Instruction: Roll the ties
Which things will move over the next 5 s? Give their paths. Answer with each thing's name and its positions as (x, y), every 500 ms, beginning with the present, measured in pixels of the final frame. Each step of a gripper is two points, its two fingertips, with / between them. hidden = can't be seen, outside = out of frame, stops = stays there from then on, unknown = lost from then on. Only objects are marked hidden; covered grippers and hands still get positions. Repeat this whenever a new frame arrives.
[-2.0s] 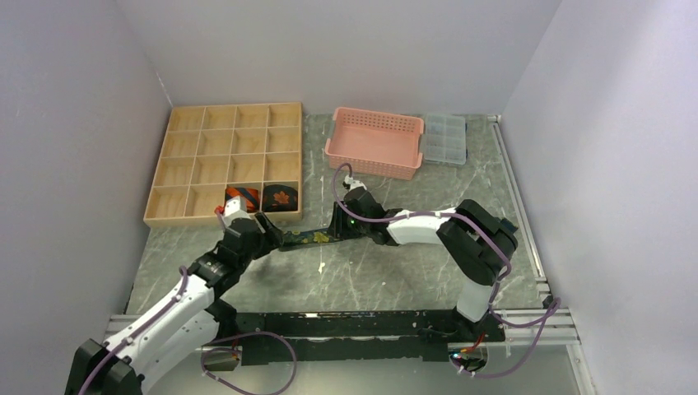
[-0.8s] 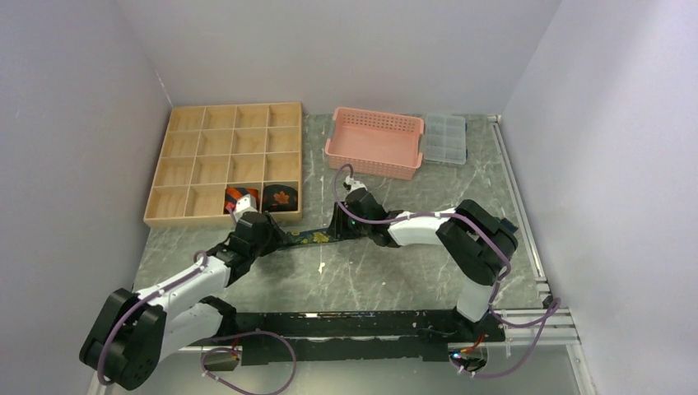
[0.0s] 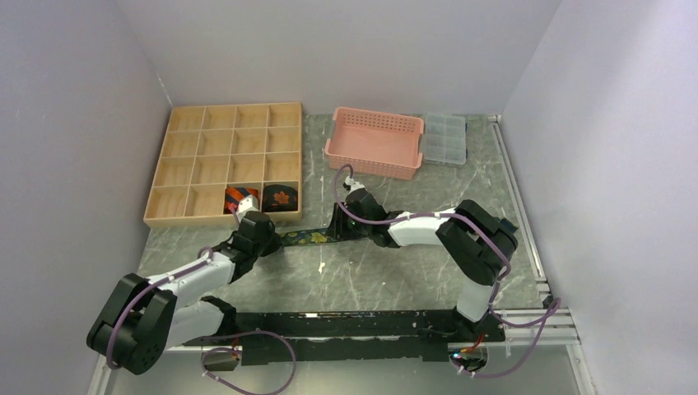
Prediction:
robot's left gripper: (279, 238)/(279, 238) (277, 241)/(277, 241) (276, 243)/(276, 243) (292, 231)/(292, 231) (302, 231)/(302, 231) (296, 229)/(296, 229) (294, 230)/(294, 230) (293, 230)/(293, 230) (292, 231)/(292, 231) stops
robot's right gripper: (326, 234)/(334, 234) (307, 237)/(310, 236) (302, 243)/(303, 243) (300, 243)/(300, 243) (313, 244)/(313, 244) (319, 234)/(323, 233) (343, 240)/(358, 236) (352, 237)/(353, 236) (348, 238)/(349, 238) (326, 251)/(327, 251) (323, 236)/(323, 236)

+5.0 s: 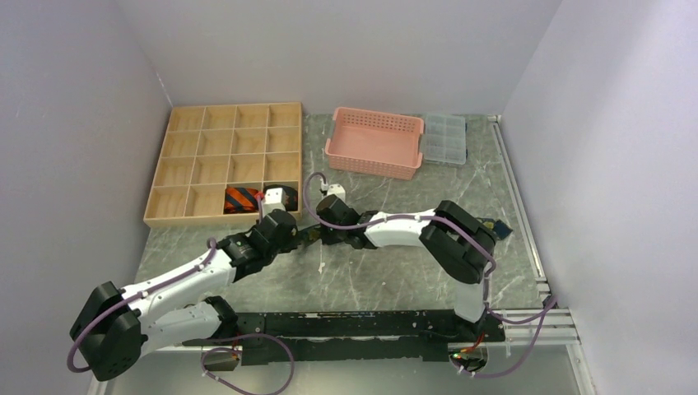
dark blue tie with yellow floral pattern: (406, 224) (406, 224) (406, 224) (406, 229) (405, 240) (404, 243) (403, 243) (400, 241) stops
robot's left gripper: (290, 235)/(290, 235) (287, 238)/(287, 238) (289, 241)/(289, 241) (290, 239)/(290, 239) (289, 236)/(289, 236) (288, 241)/(288, 241) (286, 241)/(286, 241) (278, 250)/(278, 250) (278, 250)/(278, 250) (272, 253)/(281, 251) (259, 254)/(283, 248)
robot's right gripper: (322, 235)/(323, 235) (340, 231)/(348, 229) (380, 198)/(391, 200) (346, 215)/(353, 215) (345, 245)/(352, 243) (357, 233)/(373, 230) (358, 253)/(365, 251) (361, 242)/(368, 242) (345, 240)/(352, 239) (322, 258)/(337, 252) (330, 253)/(345, 247)

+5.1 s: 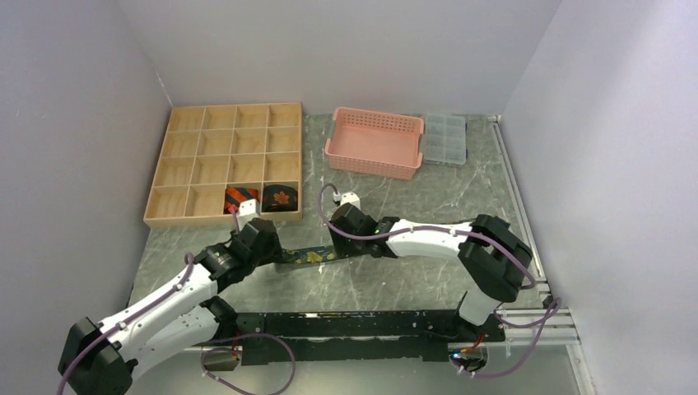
robot's left gripper: (261, 251)/(279, 246) (263, 243)/(285, 234) (271, 259)/(286, 251) (265, 269)/(280, 260) (256, 265)/(273, 253) (259, 262)/(273, 254) (266, 257)/(273, 253) (271, 256)/(271, 256) (271, 257)/(271, 257) (273, 250)/(273, 250) (274, 251)/(274, 251)
robot's right gripper: (336, 249)/(351, 244) (333, 251)/(348, 246) (323, 251)/(336, 245) (321, 259)/(334, 252) (319, 253)/(333, 247) (325, 253)/(338, 248) (324, 254)/(337, 249) (324, 253)/(338, 248) (354, 247)/(369, 243) (315, 243)/(316, 243) (300, 255)/(300, 255)

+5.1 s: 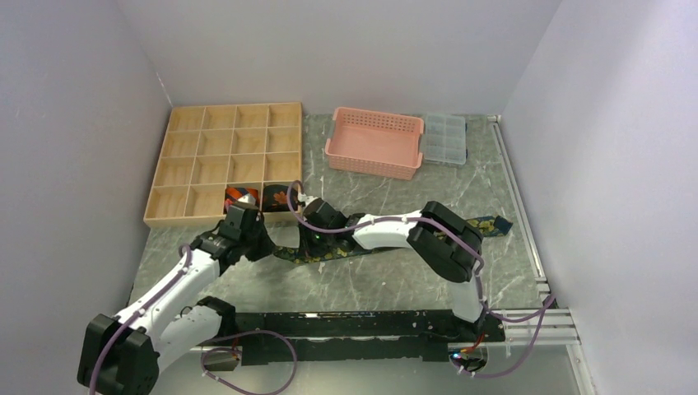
robot's left gripper: (277, 249)/(277, 249) (302, 244)/(302, 244) (307, 242)/(307, 242) (319, 250)/(319, 250) (314, 250)/(335, 251) (293, 243)/(319, 241) (286, 240)/(308, 232) (288, 238)/(309, 234) (297, 253)/(301, 253) (306, 267)/(306, 267) (303, 262)/(303, 262)
robot's right gripper: (299, 256)/(300, 255) (307, 254)/(309, 254) (331, 241)/(333, 241) (350, 240)/(352, 240) (353, 234)/(355, 234) (333, 248)/(336, 247) (319, 251)/(329, 250) stops

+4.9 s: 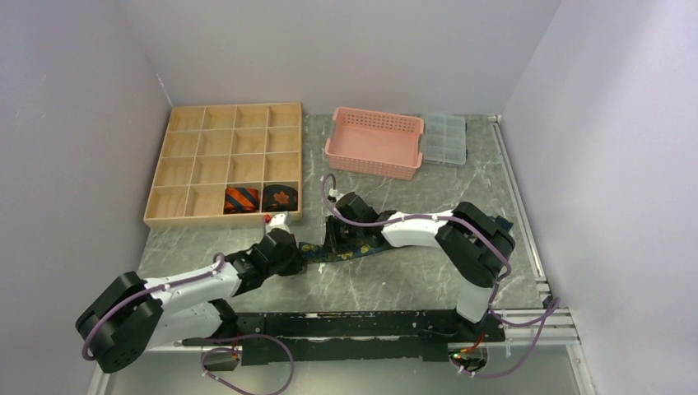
robot's left gripper: (305, 261)/(305, 261) (286, 257)/(306, 252) (290, 250)/(306, 241) (299, 243)/(306, 240) (295, 254)/(301, 251) (291, 239)/(296, 238) (301, 235)/(303, 234) (304, 242)/(304, 242) (305, 246)/(305, 245) (293, 240)/(299, 238) (287, 249)/(298, 246)
robot's right gripper: (322, 253)/(325, 253) (323, 254)/(326, 253) (323, 254)/(326, 254) (323, 256)/(326, 255) (320, 255)/(329, 252) (324, 265)/(324, 265) (313, 272)/(314, 272) (310, 262)/(310, 261) (312, 261)/(313, 261) (319, 251)/(327, 246) (314, 250)/(321, 248)

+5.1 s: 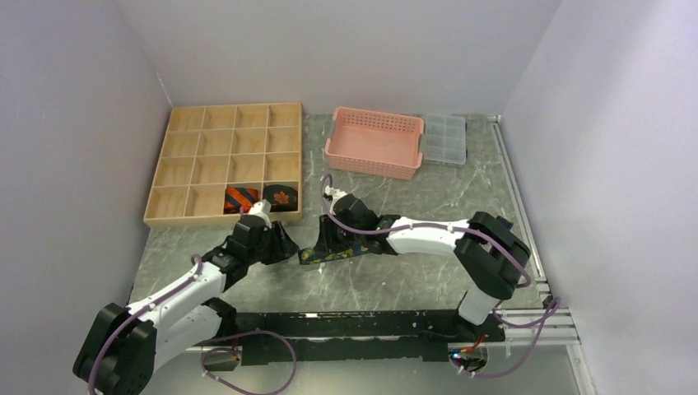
dark blue tie with yellow floral pattern: (406, 238) (406, 238) (406, 238) (406, 238) (405, 238) (402, 239) (395, 240) (381, 241) stops
robot's left gripper: (287, 251)/(298, 248) (286, 252)/(300, 247) (294, 254)/(308, 248) (306, 254)/(316, 248) (309, 257)/(312, 255) (308, 257)/(310, 256) (304, 255)/(305, 254) (282, 260)/(285, 259) (274, 261)/(276, 261) (275, 261)/(277, 261) (286, 263)/(289, 263)
robot's right gripper: (316, 249)/(322, 247) (325, 251)/(330, 251) (326, 251)/(330, 251) (326, 251)/(331, 251) (326, 251)/(330, 251) (327, 249)/(331, 248) (323, 254)/(326, 253) (297, 257)/(300, 256) (303, 255)/(304, 254) (291, 262)/(291, 262) (288, 264)/(288, 264)

